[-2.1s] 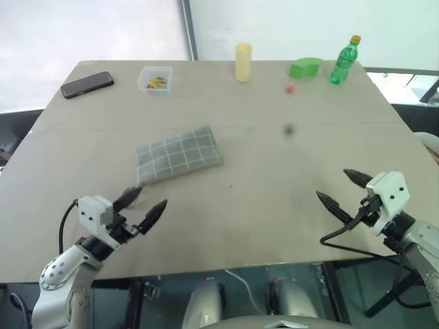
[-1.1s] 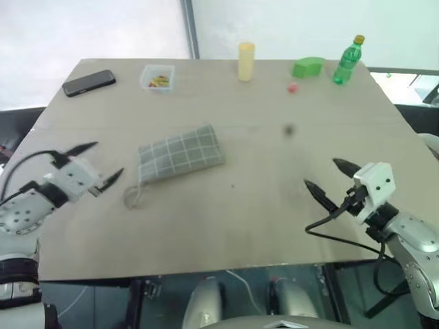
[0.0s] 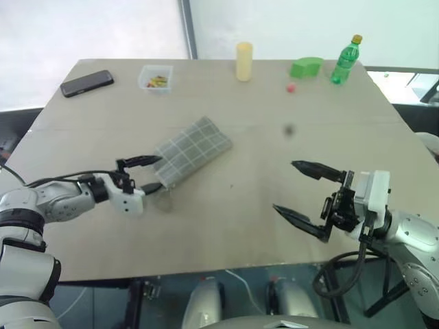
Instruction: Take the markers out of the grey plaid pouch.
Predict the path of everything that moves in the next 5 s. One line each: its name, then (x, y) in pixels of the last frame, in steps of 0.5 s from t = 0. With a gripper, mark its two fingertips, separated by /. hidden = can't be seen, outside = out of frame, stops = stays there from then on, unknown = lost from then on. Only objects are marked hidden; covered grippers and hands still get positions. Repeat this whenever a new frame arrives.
grey plaid pouch: (192, 151) (193, 149) (212, 146) (252, 157) (250, 161) (254, 164) (252, 164) (248, 164) (251, 166) (254, 170) (257, 173)
left gripper: (163, 158)/(164, 184) (174, 165)/(173, 179) (190, 157)/(189, 163) (210, 153)/(213, 157) (211, 165)/(213, 168) (215, 169)/(217, 173) (217, 168)/(219, 170) (215, 168)/(215, 171) (217, 168)/(217, 170) (218, 169)/(219, 172) (219, 171)/(222, 173)
right gripper: (272, 204)/(291, 162) (269, 199)/(289, 159) (264, 187)/(285, 155) (248, 175)/(264, 159) (236, 179)/(247, 167) (218, 178)/(221, 175) (239, 161)/(240, 158) (309, 141)/(311, 138) (291, 151)/(292, 148) (268, 163)/(269, 160) (245, 175)/(246, 173)

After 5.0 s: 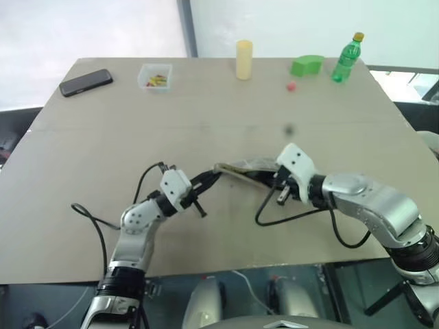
grey plaid pouch: (257, 173) (241, 156) (262, 171) (266, 178) (267, 179) (275, 177) (270, 184) (268, 184) (268, 185) (266, 184) (265, 182)
left gripper: (219, 171)/(222, 173) (223, 180)/(225, 183) (237, 183)/(234, 182) (238, 182)/(235, 180) (236, 185)/(232, 183) (246, 171)/(242, 170) (237, 183)/(234, 182) (237, 193)/(233, 192) stops
right gripper: (245, 175)/(246, 173) (239, 168)/(239, 163) (254, 170)/(255, 165) (263, 175)/(264, 170) (254, 179)/(255, 175) (270, 173)/(271, 168) (257, 180)/(258, 172) (256, 189)/(258, 172) (254, 192)/(256, 173) (249, 191)/(251, 179) (245, 190)/(246, 184)

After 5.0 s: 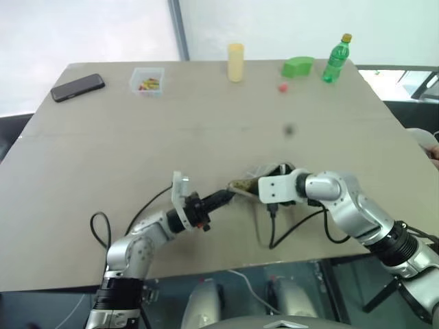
grey plaid pouch: (265, 182) (265, 182) (266, 181) (265, 178) (254, 169) (253, 168) (256, 164) (264, 183) (265, 184) (264, 183) (261, 181)
green marker: hidden hidden hidden (281, 161) (345, 130) (336, 166) (334, 165) hidden hidden hidden hidden
left gripper: (235, 193)/(232, 191) (235, 189)/(232, 187) (235, 185)/(232, 183) (232, 179)/(229, 179) (219, 173)/(215, 173) (220, 174)/(216, 174) (229, 174)/(225, 173) (231, 191)/(227, 189) stops
right gripper: (245, 190)/(246, 184) (249, 184)/(250, 177) (256, 177)/(257, 169) (277, 161)/(279, 152) (338, 126)/(340, 121) (325, 158)/(331, 149) (312, 136)/(330, 113) (268, 175)/(278, 153) (261, 181)/(267, 169) (267, 180)/(273, 173) (253, 184)/(257, 175)

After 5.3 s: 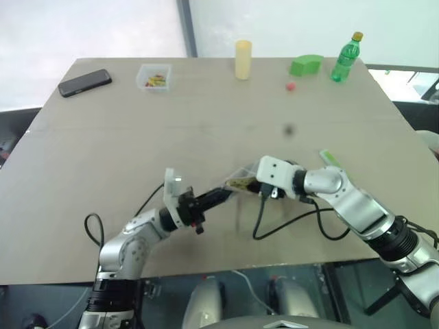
grey plaid pouch: (259, 180) (249, 172) (237, 167) (237, 167) (245, 161) (255, 160) (262, 177) (264, 190) (265, 194) stops
green marker: (336, 167) (332, 166) (329, 165) (329, 165) (331, 165) (332, 166) (332, 166) (333, 167) (333, 167) (330, 167) (325, 169)
left gripper: (233, 191)/(228, 188) (231, 191)/(227, 188) (231, 186)/(227, 183) (230, 186)/(227, 183) (227, 177)/(224, 173) (228, 165)/(224, 163) (231, 179)/(227, 178) (232, 193)/(228, 192) (234, 198)/(230, 196) (236, 202)/(232, 200) (235, 205)/(231, 202)
right gripper: (244, 186)/(248, 175) (235, 181)/(242, 168) (230, 172)/(239, 160) (230, 172)/(239, 161) (245, 168)/(251, 161) (272, 155)/(274, 151) (270, 170)/(271, 165) (256, 190)/(257, 185) (253, 198)/(255, 191) (254, 200)/(255, 193) (250, 199)/(251, 194)

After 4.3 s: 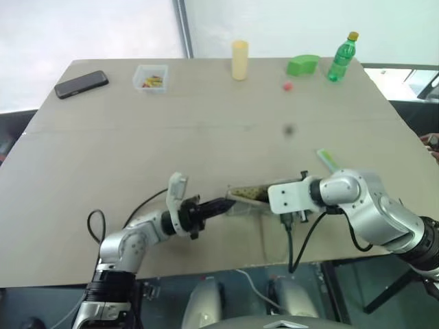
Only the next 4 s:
grey plaid pouch: (268, 196) (266, 195) (265, 195) (258, 173) (251, 151) (237, 140) (213, 144) (176, 150) (140, 156)
black and red marker: hidden hidden hidden hidden (294, 169) (304, 169) (307, 176) hidden hidden
left gripper: (236, 202)/(232, 199) (235, 204)/(231, 201) (236, 204)/(232, 202) (229, 182)/(225, 181) (222, 161)/(218, 160) (209, 151)/(205, 151) (188, 158)/(185, 159) (159, 168)/(160, 174) (131, 179)/(136, 188)
right gripper: (255, 201)/(257, 193) (251, 200)/(252, 194) (252, 199)/(252, 195) (269, 188)/(270, 183) (285, 177)/(288, 171) (304, 175)/(310, 167) (300, 185)/(310, 170) (282, 187)/(293, 164) (264, 189)/(276, 158)

